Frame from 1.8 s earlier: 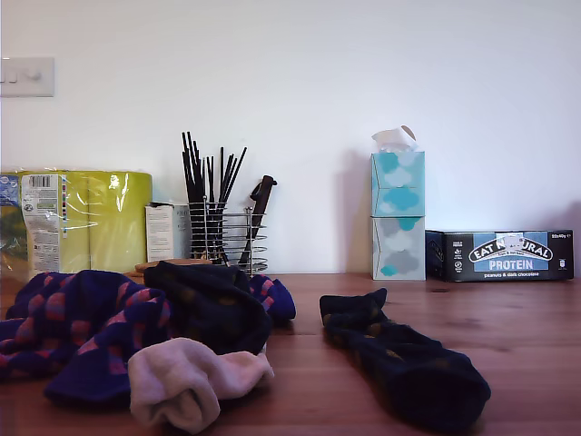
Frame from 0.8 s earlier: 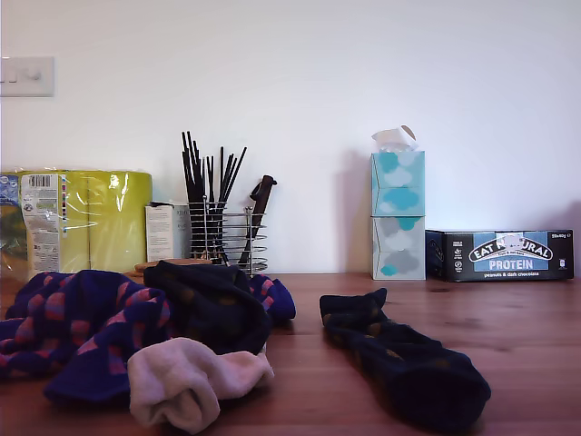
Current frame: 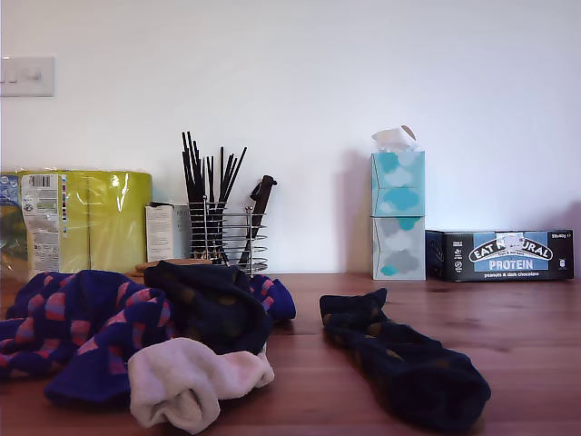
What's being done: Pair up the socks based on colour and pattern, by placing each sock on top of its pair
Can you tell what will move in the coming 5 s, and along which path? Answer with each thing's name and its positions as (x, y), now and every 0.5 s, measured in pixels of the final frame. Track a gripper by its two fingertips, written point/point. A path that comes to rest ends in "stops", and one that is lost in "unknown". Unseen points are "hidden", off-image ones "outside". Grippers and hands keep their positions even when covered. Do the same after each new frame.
navy sock with pineapple pattern: (211, 307) (211, 307) (211, 307) (211, 307) (211, 307) (211, 308) (215, 306) (263, 262) (316, 238) (359, 189) (406, 213)
left gripper: outside (131, 94)/(136, 87) (126, 126)/(132, 118) (84, 106)/(91, 98) (52, 86)/(60, 77) (44, 91)/(52, 82) (39, 95)/(48, 86) (40, 95)/(48, 86) (44, 92)/(52, 83) (47, 95)/(55, 87) (47, 95)/(55, 87)
right gripper: outside (513, 69)/(521, 75) (380, 138)/(389, 144) (259, 185)/(290, 196) (202, 239)/(249, 245) (202, 283)/(233, 281) (219, 292)/(228, 292) (278, 225)/(285, 226) (346, 192)/(353, 193) (370, 134)/(378, 135) (381, 136)/(389, 137)

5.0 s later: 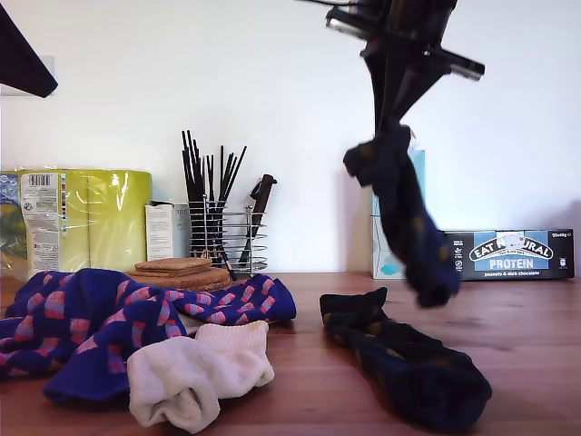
navy sock with pineapple pattern: (406, 213) (377, 206) (349, 200) (361, 245) (399, 322) (396, 323) (392, 324) (389, 324) (390, 324) (414, 296) (423, 293)
navy sock with pineapple pattern: (407, 362) (406, 362) (405, 362) (406, 362) (409, 363) (412, 364) (415, 365) stops
right gripper: (381, 136)/(389, 137) (362, 135)/(370, 136) (343, 133)/(351, 134) (353, 194)/(362, 194) (384, 295)/(392, 295) (350, 292)/(372, 293) (316, 289)/(353, 291) (281, 285)/(333, 289) (298, 315)/(305, 316) (345, 269)/(353, 270) (367, 261)/(374, 261)

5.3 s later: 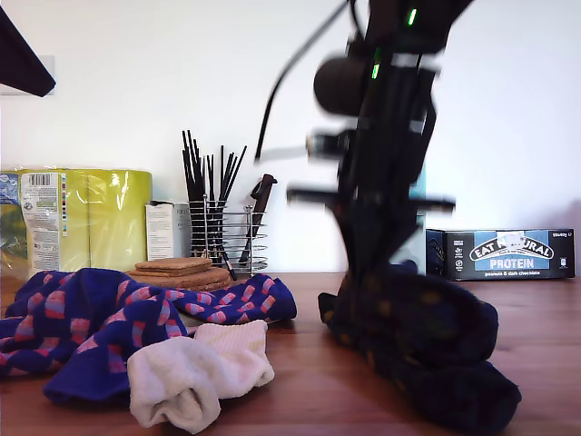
navy sock with pineapple pattern: (416, 312) (419, 316) (419, 316) (419, 316) (419, 316) (407, 284) (450, 286) (465, 331) (472, 336) stops
navy sock with pineapple pattern: (420, 367) (430, 371) (430, 371) (430, 371) (430, 371) (439, 373) stops
left gripper: (45, 94)/(54, 85) (44, 95)/(53, 86) (50, 110)/(59, 101) (56, 125)/(65, 116) (61, 129)/(70, 120) (61, 129)/(70, 120) (61, 129)/(70, 120) (63, 128)/(72, 119) (69, 124)/(78, 114) (80, 114)/(88, 105) (74, 119)/(83, 111)
right gripper: (356, 290)/(364, 291) (354, 287)/(390, 284) (402, 285)/(439, 281) (450, 282)/(488, 278) (441, 329)/(465, 325) (442, 280)/(453, 281) (484, 266)/(495, 268) (481, 295)/(502, 301) (449, 193)/(503, 213) (335, 209)/(353, 219) (237, 294)/(245, 298)

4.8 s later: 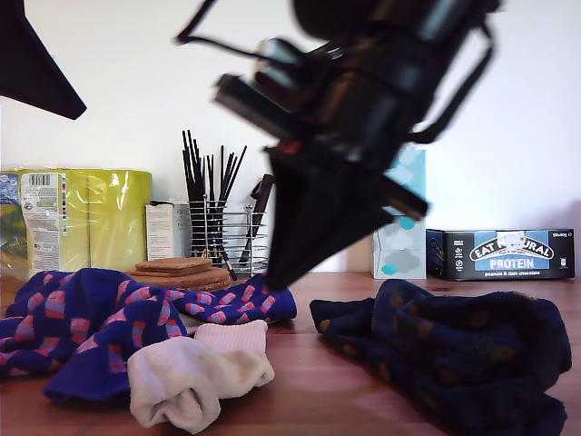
pale pink sock: (197, 375) (197, 375) (222, 377) (258, 372) (283, 368) (289, 367) stops
purple sock with pink pattern: (93, 342) (93, 342) (93, 342) (93, 342) (93, 342) (93, 342) (93, 342) (93, 342) (83, 351) (35, 383) (11, 385)
left gripper: (76, 117)/(84, 109) (72, 122)/(80, 114) (62, 130)/(71, 122) (55, 137)/(63, 129) (50, 141)/(59, 133) (63, 180)/(72, 172) (90, 243)/(96, 230) (103, 282)/(110, 256) (102, 339)/(127, 300) (24, 365)/(29, 345) (0, 332)/(0, 304)
right gripper: (269, 286)/(277, 290) (189, 307)/(197, 310) (222, 368)/(232, 370) (259, 363)/(268, 365) (268, 304)/(277, 306) (255, 152)/(263, 156) (320, 76)/(329, 82) (416, 112)/(429, 123) (409, 100)/(422, 111) (405, 94)/(417, 105) (399, 88)/(411, 100)

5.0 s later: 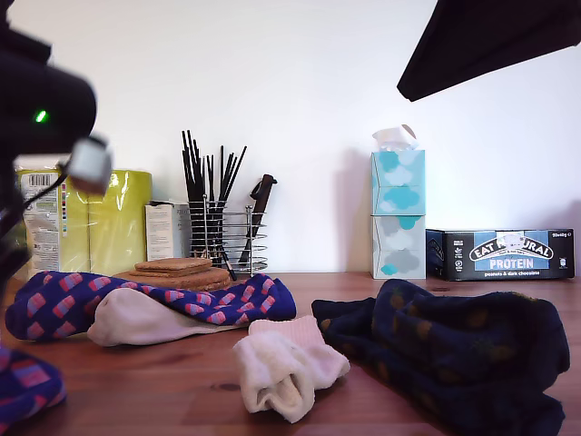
pale pink sock: (158, 319) (158, 319) (158, 319) (162, 311) (180, 267) (154, 220) (215, 189) (264, 189) (259, 183) (273, 188) (269, 179)
purple sock with pink pattern: (147, 302) (147, 302) (147, 302) (145, 302) (136, 300) (108, 303) (102, 303) stops
left gripper: (0, 332)/(0, 304) (115, 266)/(122, 262) (122, 303)/(128, 297) (129, 318)/(134, 311) (133, 244)/(140, 238) (130, 176)/(139, 170) (181, 123)/(190, 114) (227, 94)/(234, 84) (227, 93)/(234, 81) (226, 81)/(246, 49) (164, 92)/(172, 85)
right gripper: (399, 88)/(411, 100) (389, 115)/(401, 126) (385, 110)/(397, 121) (374, 99)/(386, 110) (339, 62)/(349, 73) (300, 46)/(310, 57) (266, 76)/(275, 84) (239, 114)/(240, 129) (238, 107)/(244, 114) (255, 110)/(262, 118) (257, 104)/(263, 111)

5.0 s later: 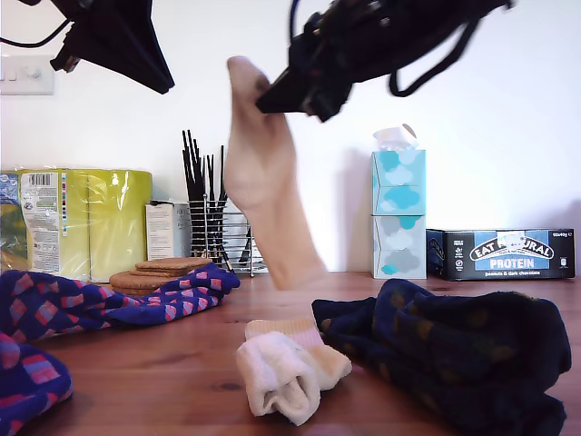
pale pink sock: (290, 368) (290, 368) (290, 370) (302, 374) (308, 376) stops
pale pink sock: (269, 179) (247, 234) (222, 299) (238, 317) (250, 322) (251, 327) stops
left gripper: (164, 92)/(172, 85) (159, 95)/(167, 89) (157, 96)/(164, 91) (162, 92)/(169, 87) (163, 93)/(169, 87) (152, 108)/(159, 103) (74, 126)/(81, 120) (35, 198)/(43, 191) outside (0, 277)/(0, 271) (0, 311)/(0, 306)
right gripper: (257, 104)/(263, 111) (224, 171)/(231, 178) (197, 268)/(206, 275) (255, 303)/(265, 312) (284, 232)/(295, 241) (287, 121)/(297, 128) (382, 147)/(390, 154) (396, 116)/(403, 126) (401, 104)/(408, 115) stops

